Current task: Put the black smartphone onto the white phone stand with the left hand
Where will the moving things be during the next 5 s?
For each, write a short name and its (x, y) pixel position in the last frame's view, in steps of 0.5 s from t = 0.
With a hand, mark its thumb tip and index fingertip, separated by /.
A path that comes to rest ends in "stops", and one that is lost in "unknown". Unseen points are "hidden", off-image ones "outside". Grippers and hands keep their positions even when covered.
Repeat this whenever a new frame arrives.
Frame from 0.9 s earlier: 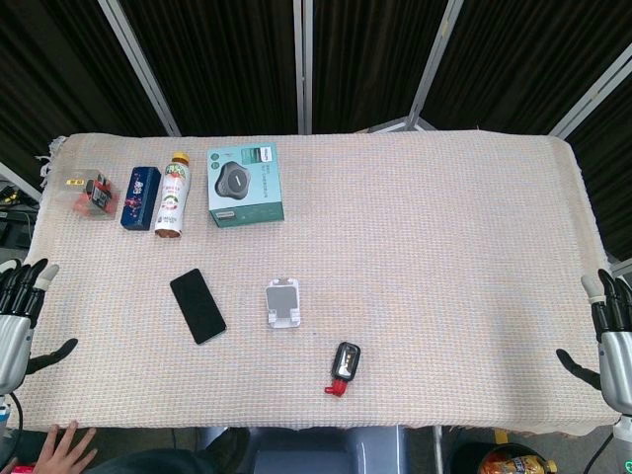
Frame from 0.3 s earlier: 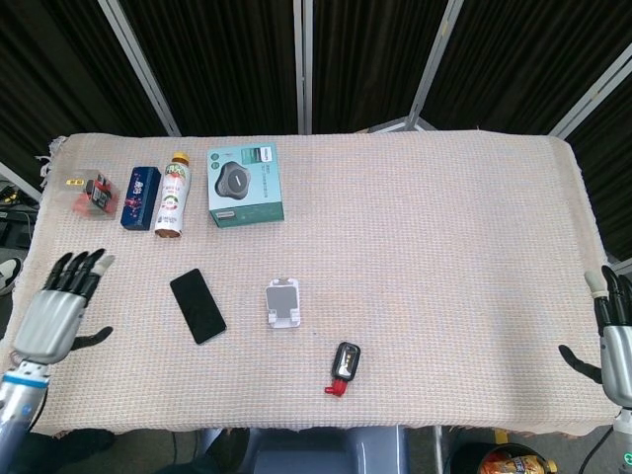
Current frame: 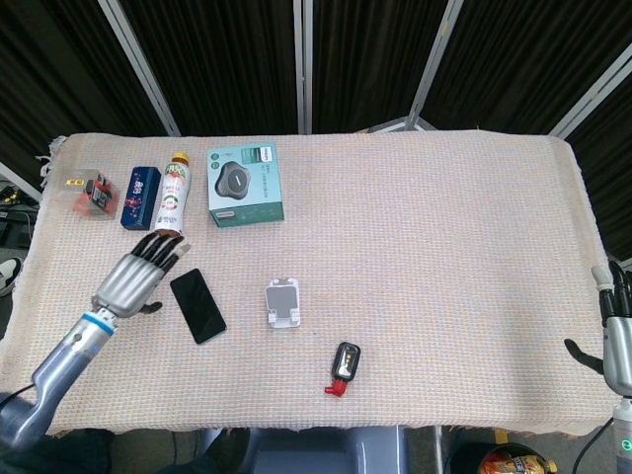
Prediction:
black smartphone: (197, 306) (197, 306) (197, 306) (197, 306) (196, 298) (230, 258) (261, 266) (276, 275) (277, 283) (278, 286) (279, 288)
left robot hand: (160, 305)/(189, 246) (176, 319)/(210, 283) (181, 325)/(217, 297) (185, 324)/(221, 301) (187, 318)/(217, 295) (223, 287)/(255, 276) (244, 285)/(285, 296) (255, 286)/(300, 308) (256, 293)/(301, 313) (258, 296)/(303, 315) (260, 297)/(305, 316)
right robot hand: (567, 342)/(595, 268) (582, 341)/(613, 268) (585, 340)/(615, 268) (585, 341)/(615, 268) (584, 342)/(615, 270) (584, 342)/(615, 269) (592, 343)/(626, 271) (597, 344)/(630, 273) (599, 345)/(630, 274) stops

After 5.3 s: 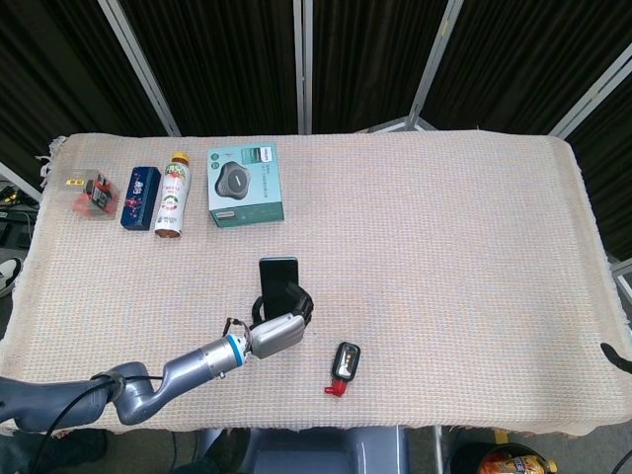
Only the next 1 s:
left robot hand: (261, 298)/(305, 317) (260, 297)/(319, 316) (243, 289)/(299, 273)

